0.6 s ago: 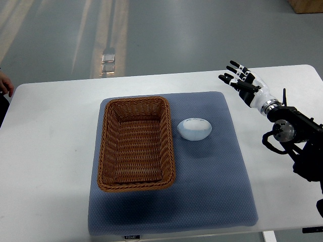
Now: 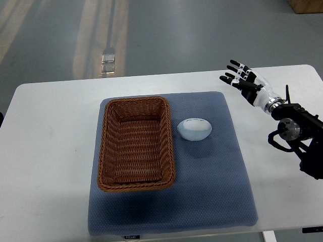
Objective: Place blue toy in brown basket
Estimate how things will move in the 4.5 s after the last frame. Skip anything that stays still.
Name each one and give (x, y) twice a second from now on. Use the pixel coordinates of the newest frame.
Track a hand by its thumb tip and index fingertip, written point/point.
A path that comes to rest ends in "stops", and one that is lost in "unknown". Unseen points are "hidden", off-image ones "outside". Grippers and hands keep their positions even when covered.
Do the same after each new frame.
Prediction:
pale blue plush toy: (194, 130) (194, 130) (194, 130) (194, 130) (194, 130) (186, 110) (157, 111) (131, 129) (129, 136) (129, 137)
right five-fingered robot hand: (220, 78)/(231, 61) (212, 96)/(210, 72) (204, 114)/(189, 84) (203, 132)/(182, 104) (203, 139)/(186, 119) (190, 114)/(181, 98) (163, 116)/(149, 98) (148, 119)/(132, 95) (168, 87)/(162, 55) (201, 74)/(210, 57)

